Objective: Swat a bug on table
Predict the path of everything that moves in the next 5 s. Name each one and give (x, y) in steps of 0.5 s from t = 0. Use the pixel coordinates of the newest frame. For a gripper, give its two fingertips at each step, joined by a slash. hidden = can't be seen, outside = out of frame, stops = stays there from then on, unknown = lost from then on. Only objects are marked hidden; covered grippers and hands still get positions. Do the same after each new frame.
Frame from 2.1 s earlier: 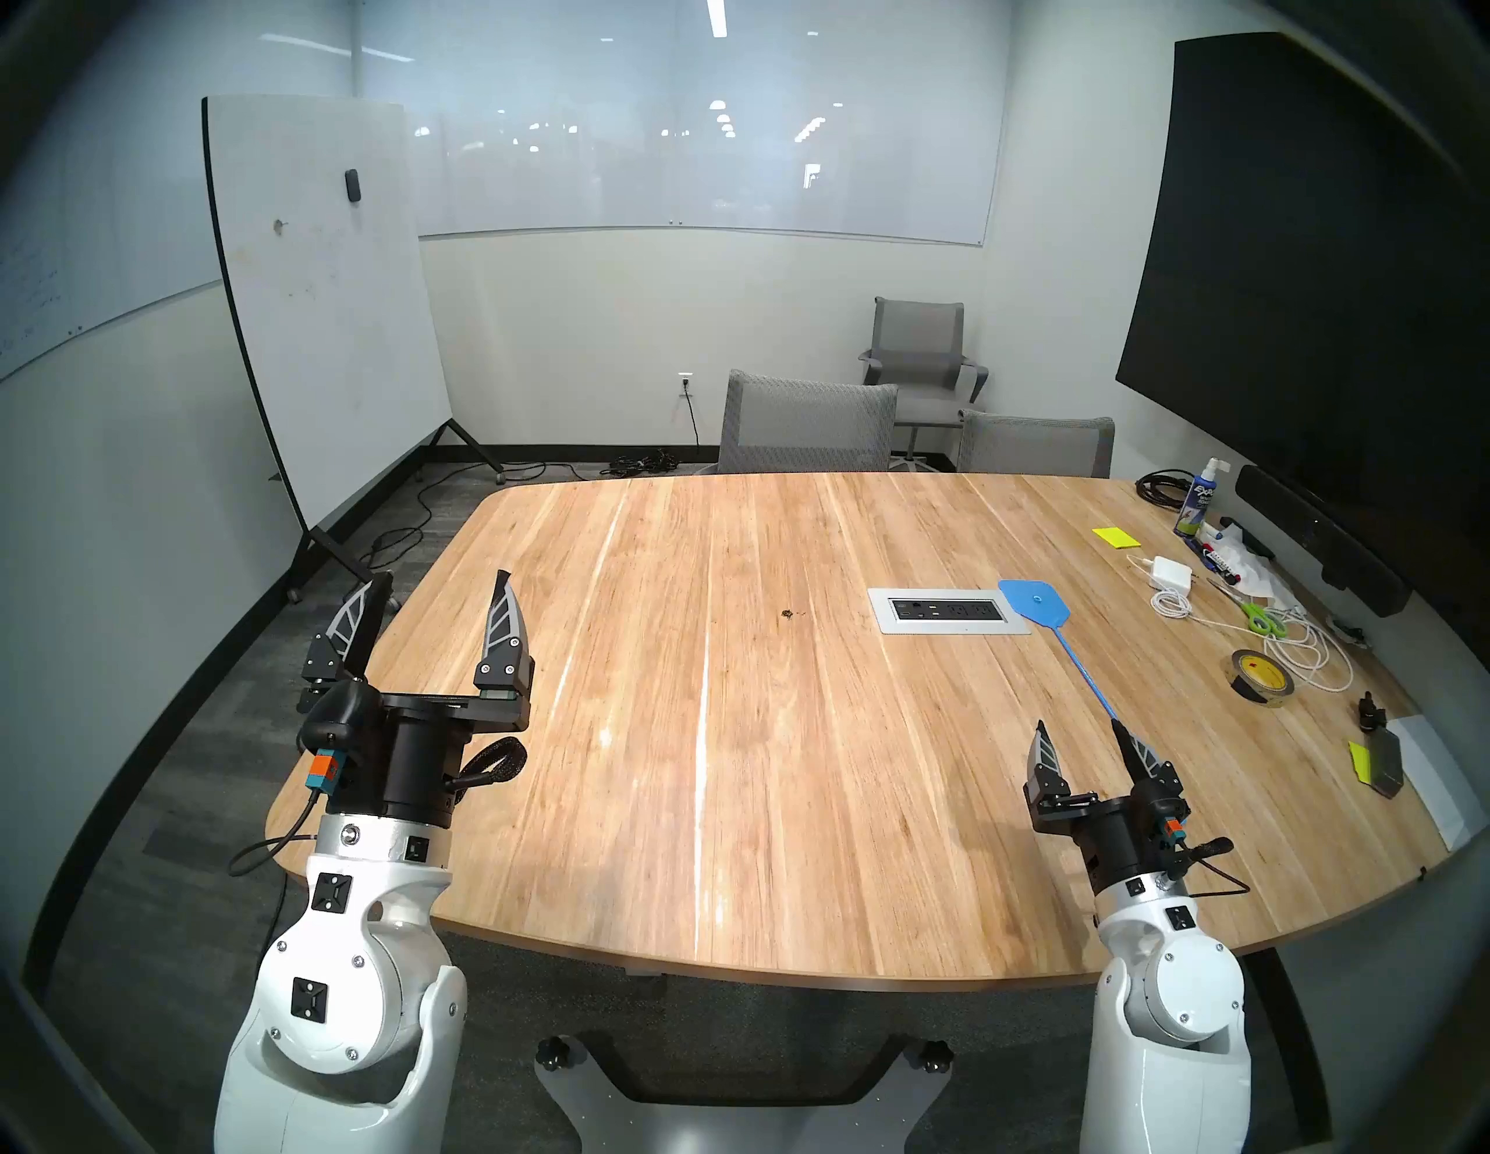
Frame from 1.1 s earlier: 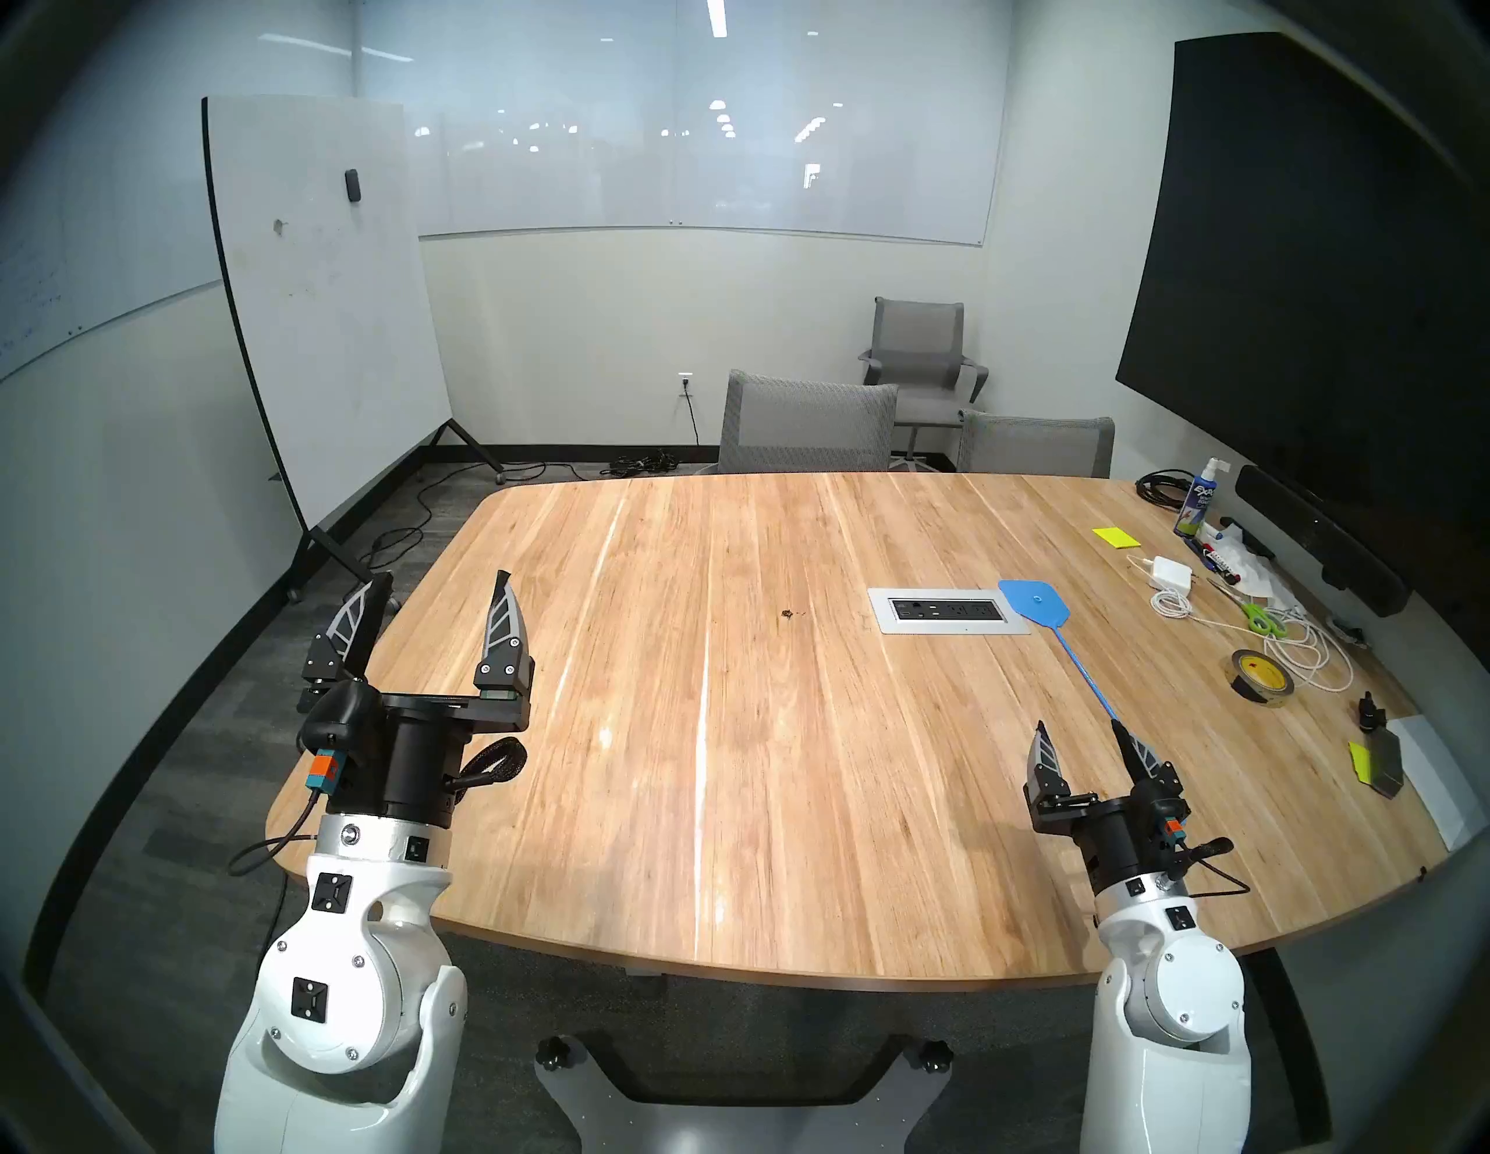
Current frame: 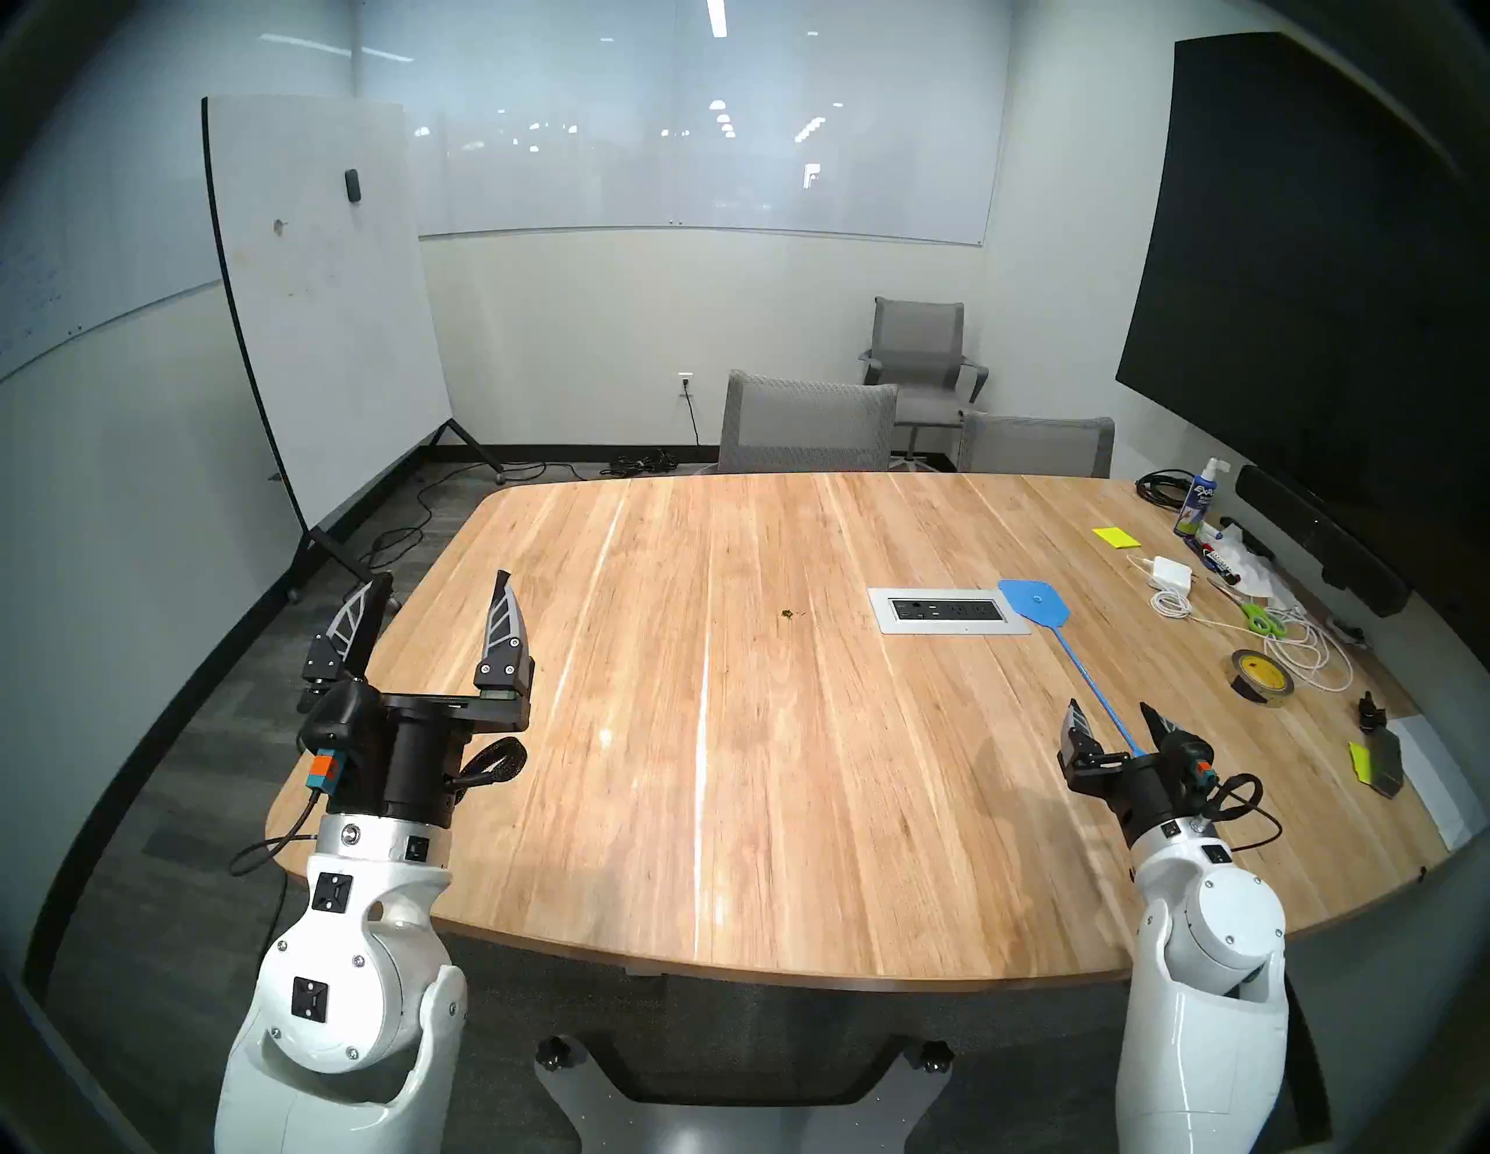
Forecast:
robot's right gripper: (1143, 709)/(1074, 704) (1160, 673)/(1090, 669) (1196, 683)/(1127, 684) (1201, 724)/(1136, 730) (1195, 735)/(1136, 747) (1178, 736)/(1123, 750) (1172, 737)/(1118, 752) (1165, 728)/(1113, 741) (1156, 733)/(1104, 744) (1160, 735)/(1112, 744) (1147, 737)/(1127, 741)

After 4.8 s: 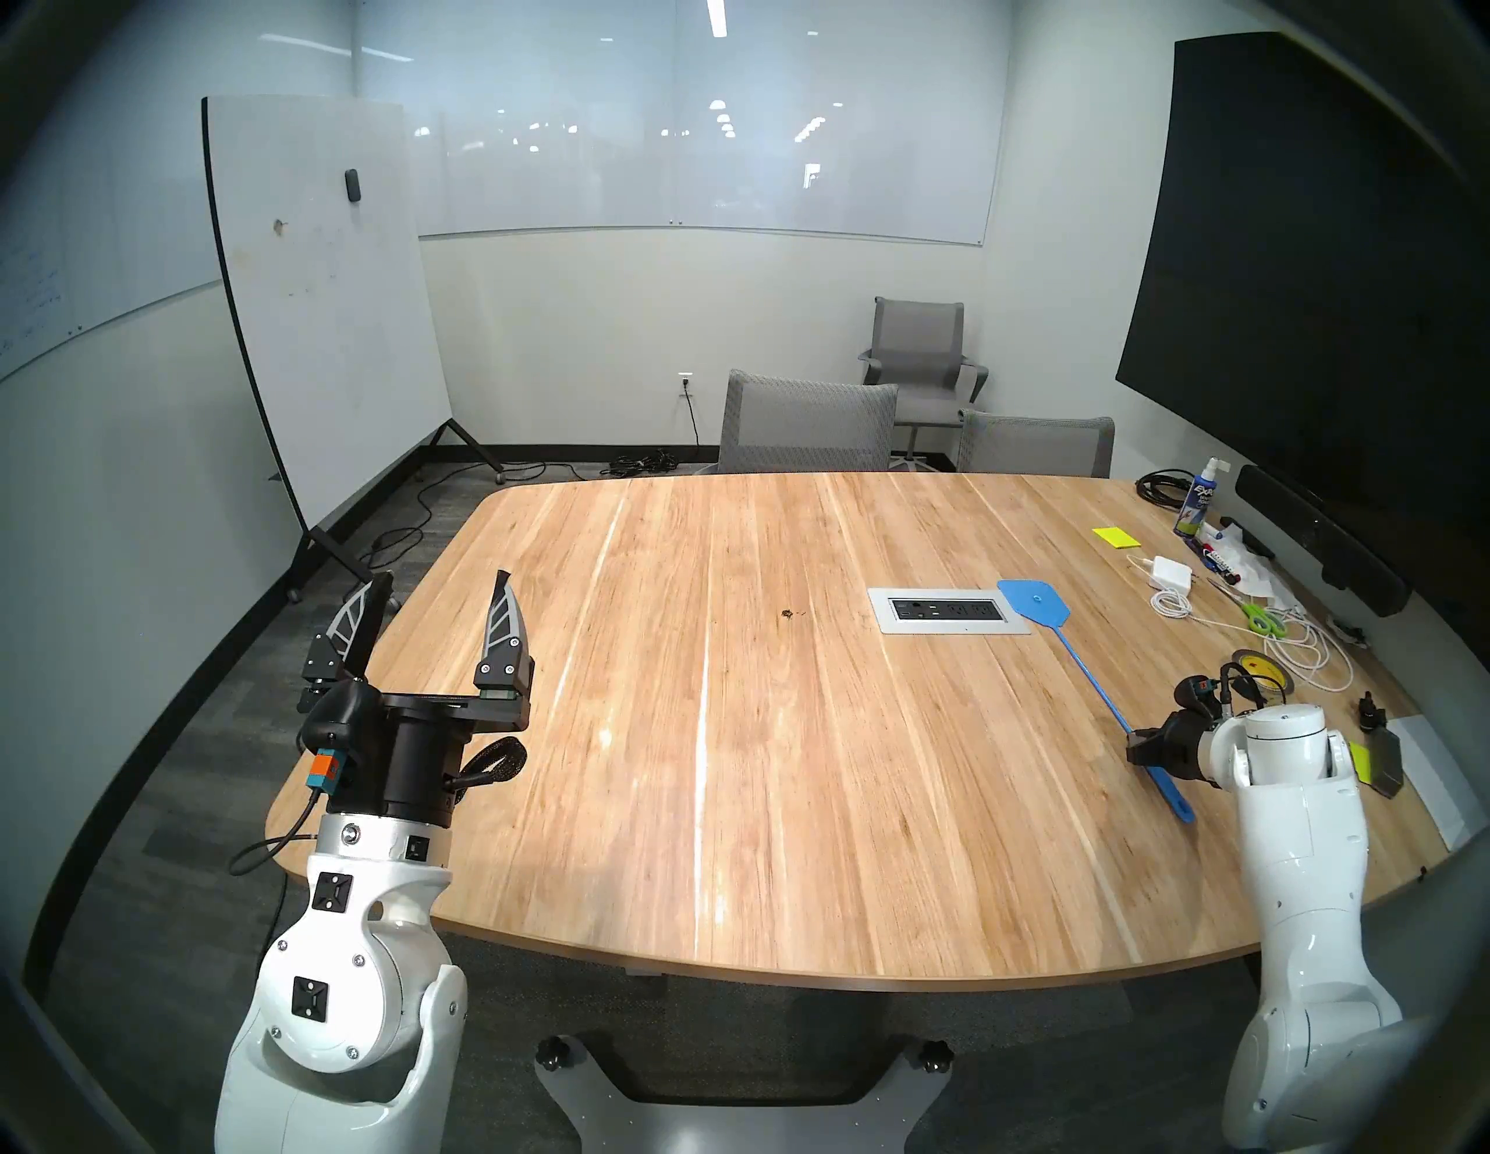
blue fly swatter: (1101, 693) (1101, 698) (1105, 703) (1108, 707) (1110, 710) (1110, 710) (1109, 706) (1112, 709) (1126, 734) (1141, 770) (1146, 793)
robot's right gripper: (1154, 735)/(1122, 741) (1144, 744)/(1125, 748) (1147, 753)/(1132, 755) (1173, 781)/(1159, 784) (1170, 774)/(1155, 777) (1155, 754)/(1140, 758) (1148, 753)/(1133, 756) (1149, 756)/(1142, 758) (1167, 790)/(1162, 791) (1189, 836)/(1186, 837) (1208, 865)/(1205, 867)

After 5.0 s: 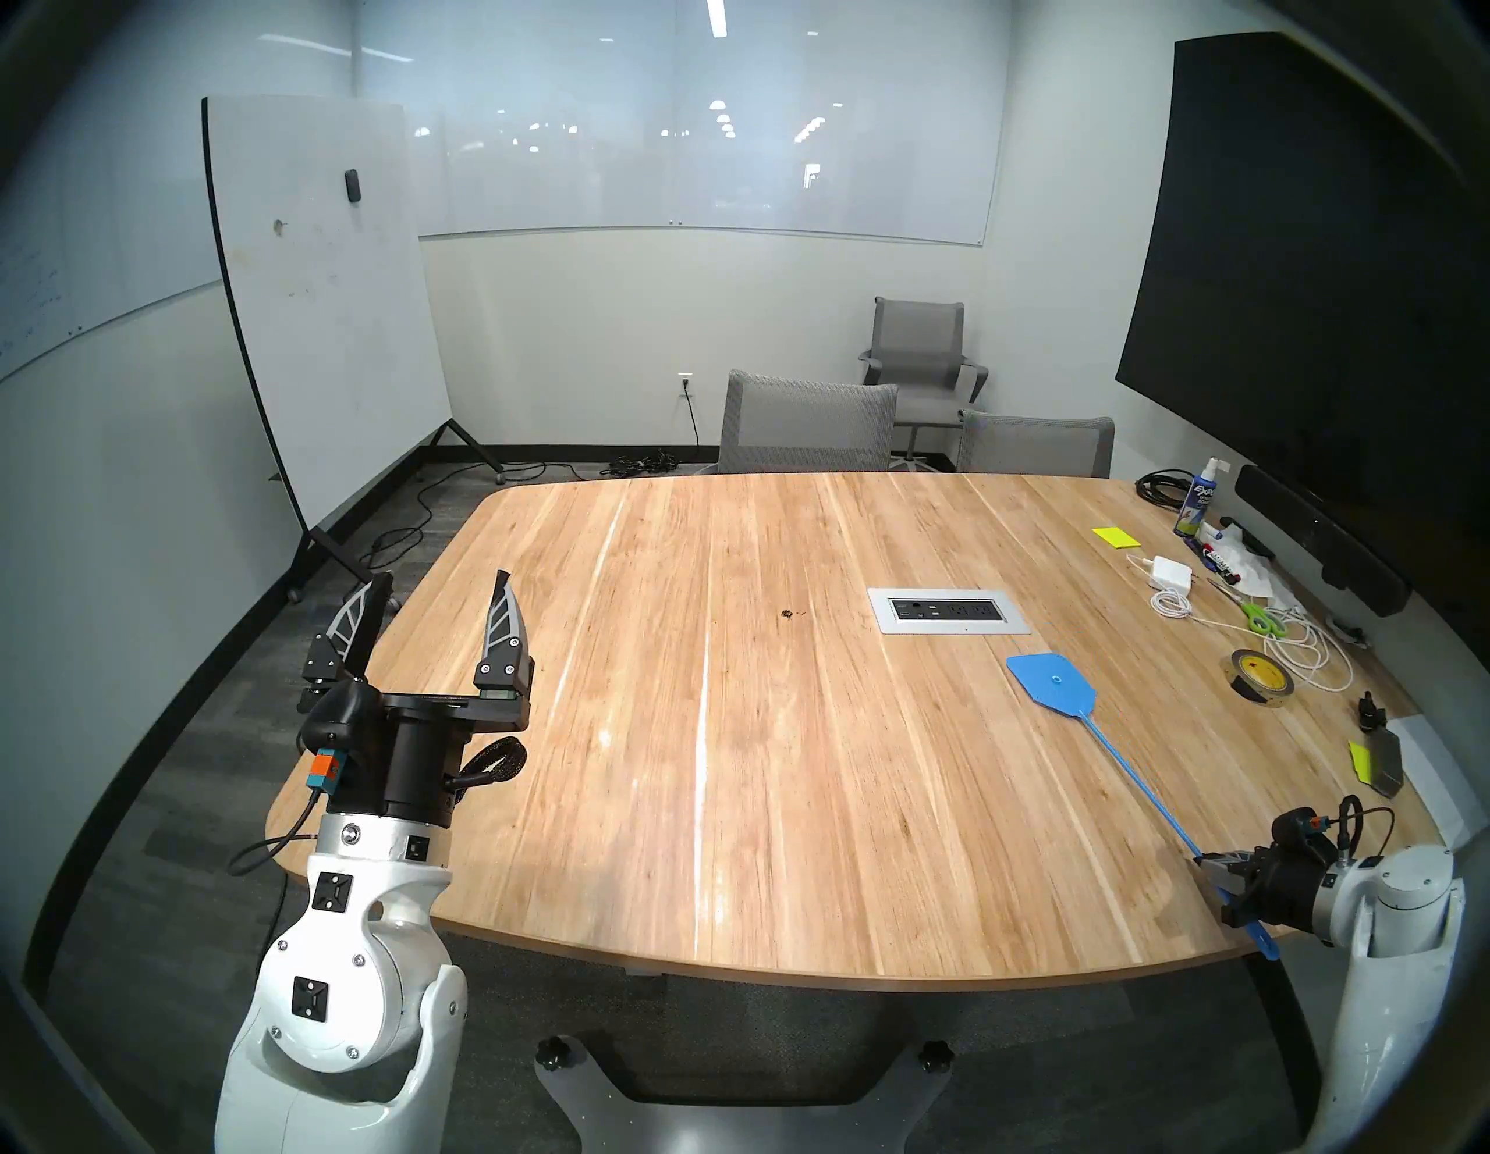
blue fly swatter: (1146, 793) (1129, 805) (1113, 819) (1115, 832) (1117, 844) (1117, 852) stops
robot's right gripper: (1208, 865)/(1205, 867) (1194, 880)/(1192, 881) (1181, 893)/(1179, 895) (1182, 911)/(1180, 913) (1189, 928)/(1188, 929) (1184, 943)/(1182, 944) (1181, 951)/(1179, 953) (1180, 946)/(1177, 948) (1174, 945)/(1171, 948) stops

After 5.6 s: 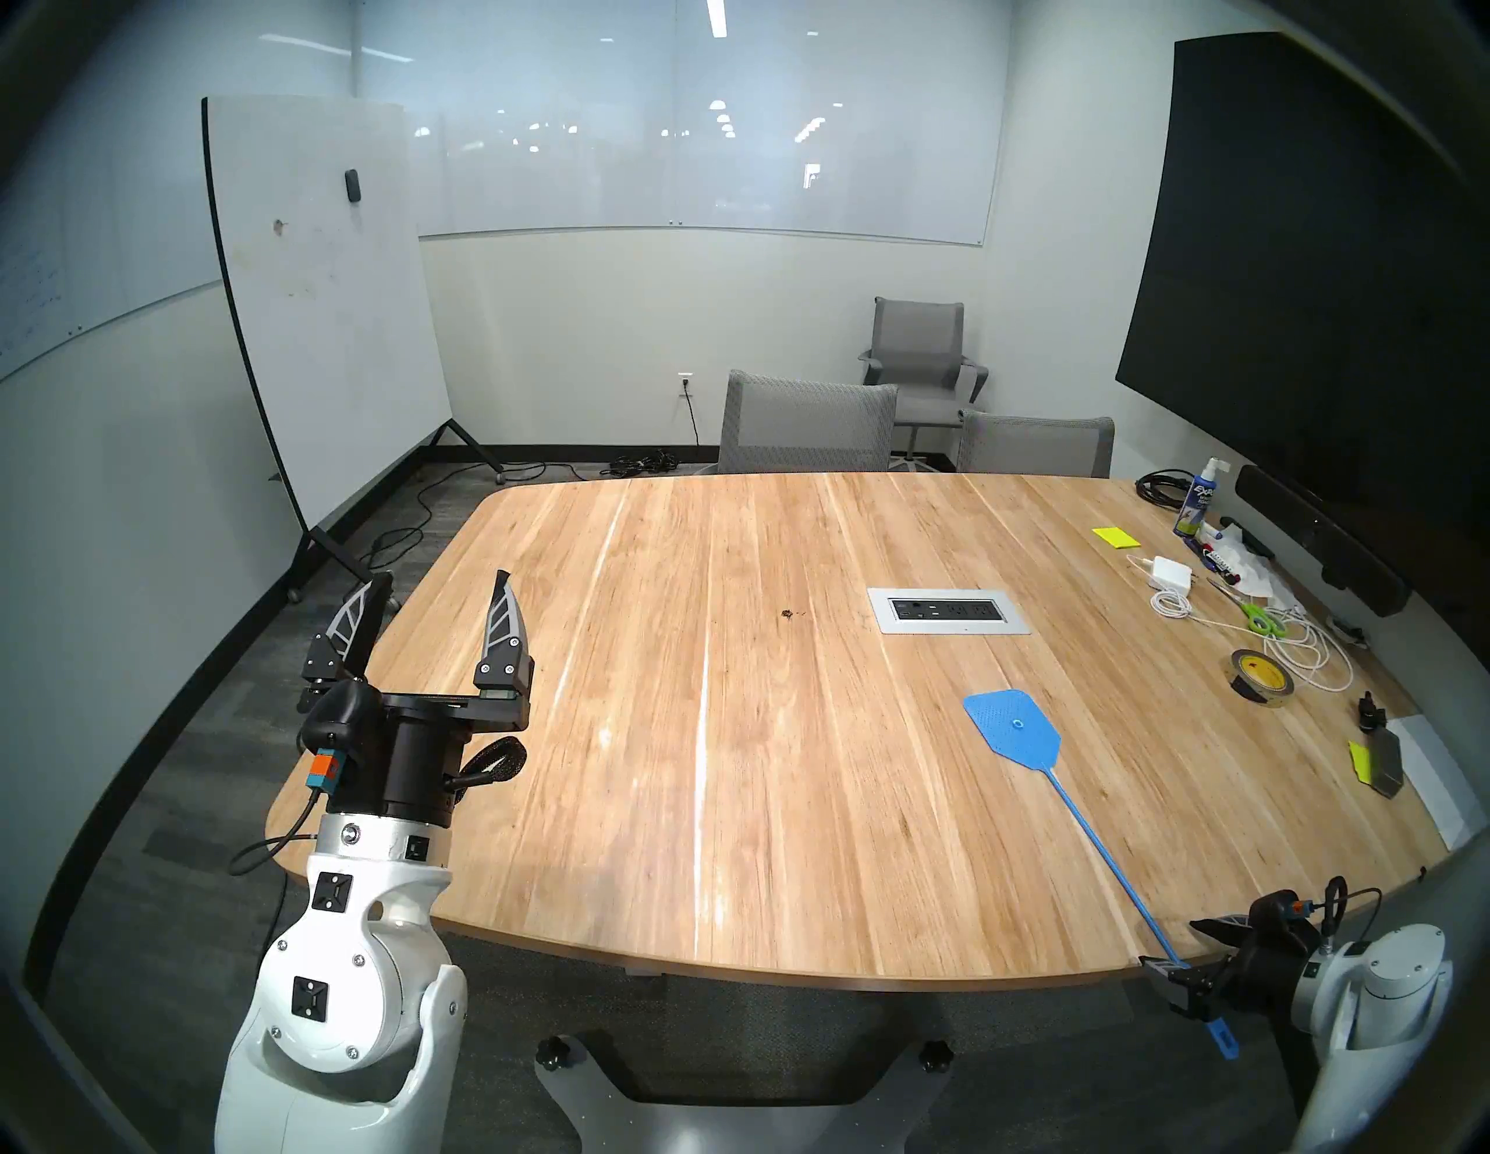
robot's right gripper: (1198, 931)/(1148, 964) (1202, 930)/(1152, 964) (1204, 925)/(1154, 958) (1205, 923)/(1154, 956) (1205, 923)/(1154, 956) (1213, 928)/(1165, 962) (1223, 942)/(1177, 977) (1230, 956)/(1186, 993) (1230, 969)/(1187, 1006) (1227, 979)/(1184, 1015) (1218, 986)/(1174, 1022)

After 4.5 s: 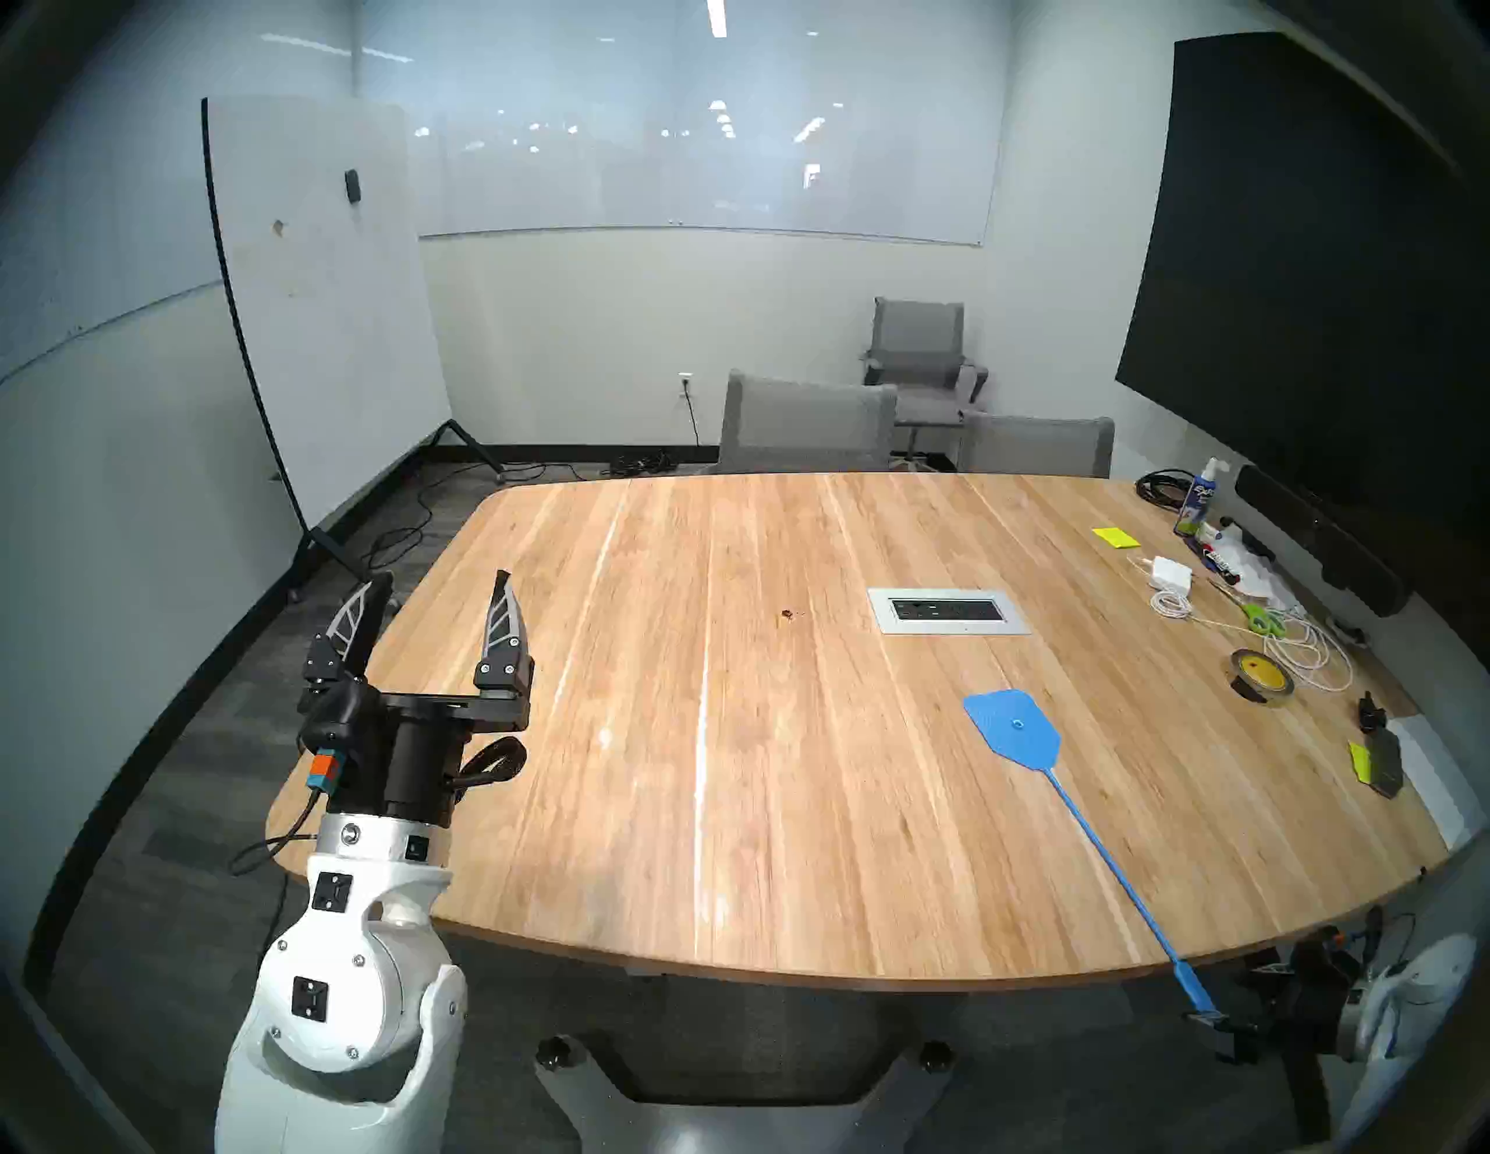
robot's right gripper: (1227, 979)/(1184, 1015) (1218, 986)/(1174, 1022) (1214, 994)/(1171, 1030) (1211, 999)/(1167, 1036) (1208, 998)/(1163, 1037) (1211, 991)/(1166, 1029) (1213, 987)/(1167, 1026) (1202, 997)/(1171, 1023) (1196, 1003)/(1177, 1019) stops

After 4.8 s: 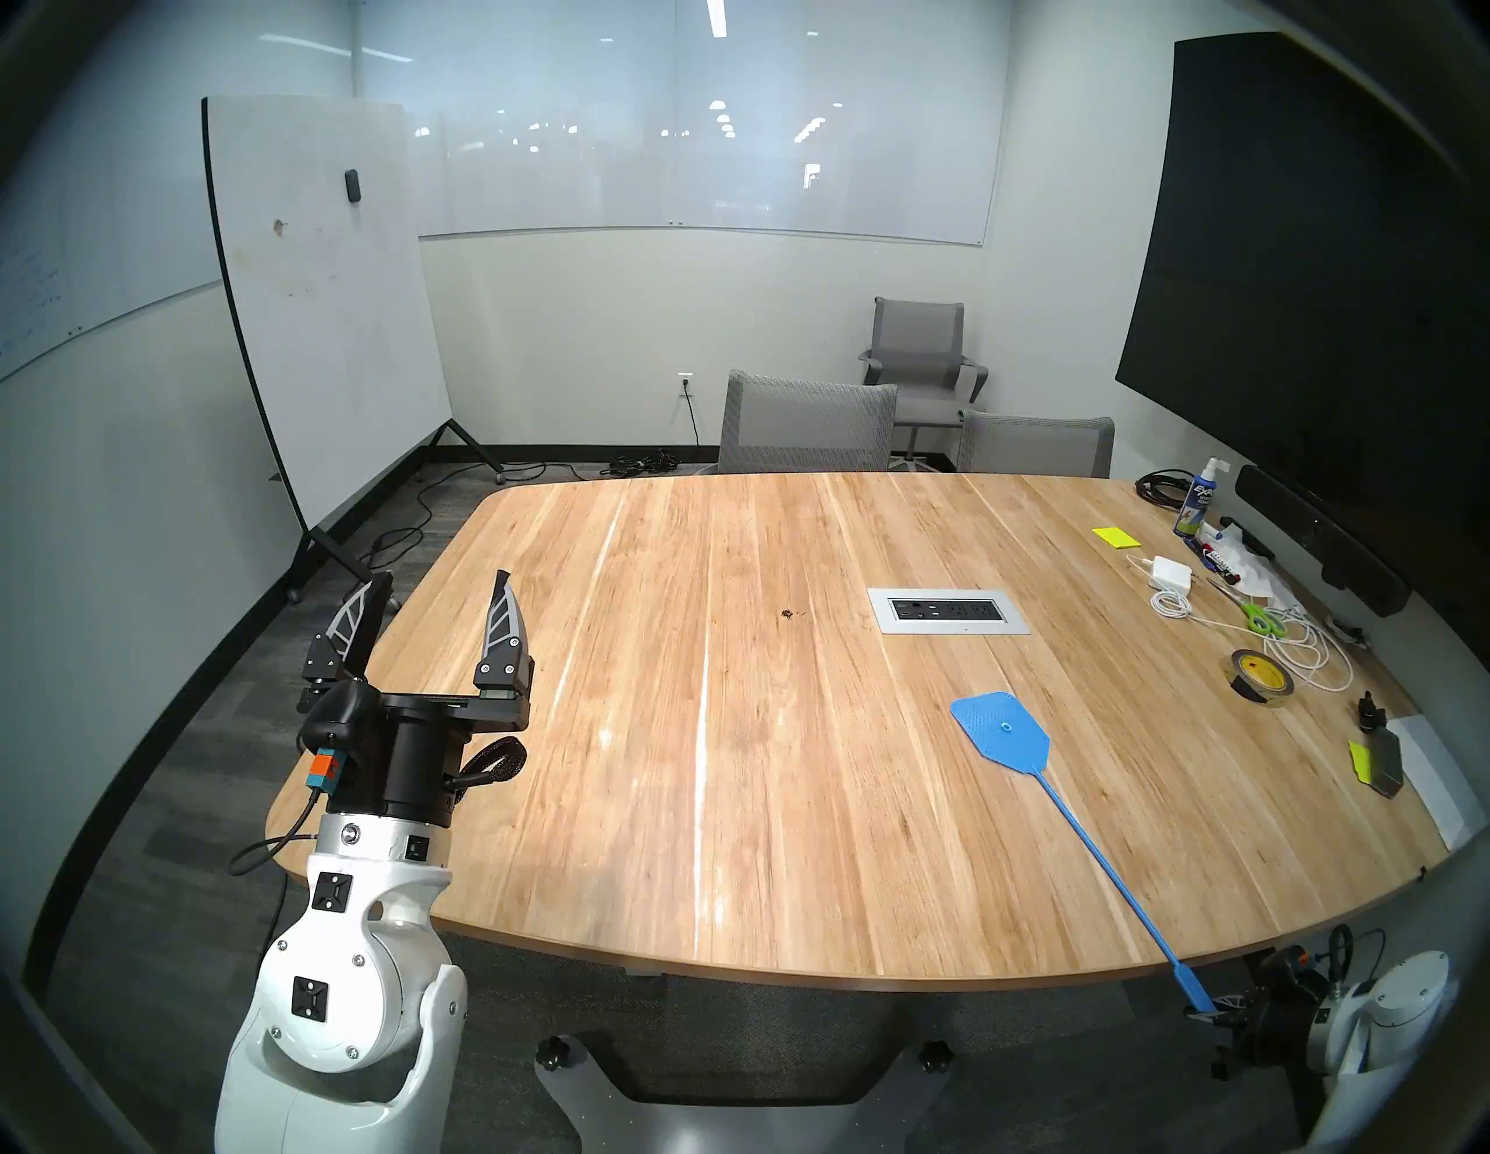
blue fly swatter: (1101, 861) (1101, 863) (1099, 856) (1097, 831) (1083, 797) (1067, 761) (1052, 724) (1022, 703) (993, 692) (971, 688) (950, 685)
robot's right gripper: (1192, 1009)/(1183, 1017) (1192, 1011)/(1185, 1018) (1198, 1005)/(1191, 1012) (1205, 990)/(1198, 997) (1203, 959)/(1196, 966) (1191, 912)/(1184, 920) (1173, 863)/(1167, 870) (1142, 831)/(1136, 838) (1111, 818)/(1104, 825) (1083, 809)/(1077, 816) (1068, 795)/(1062, 801)

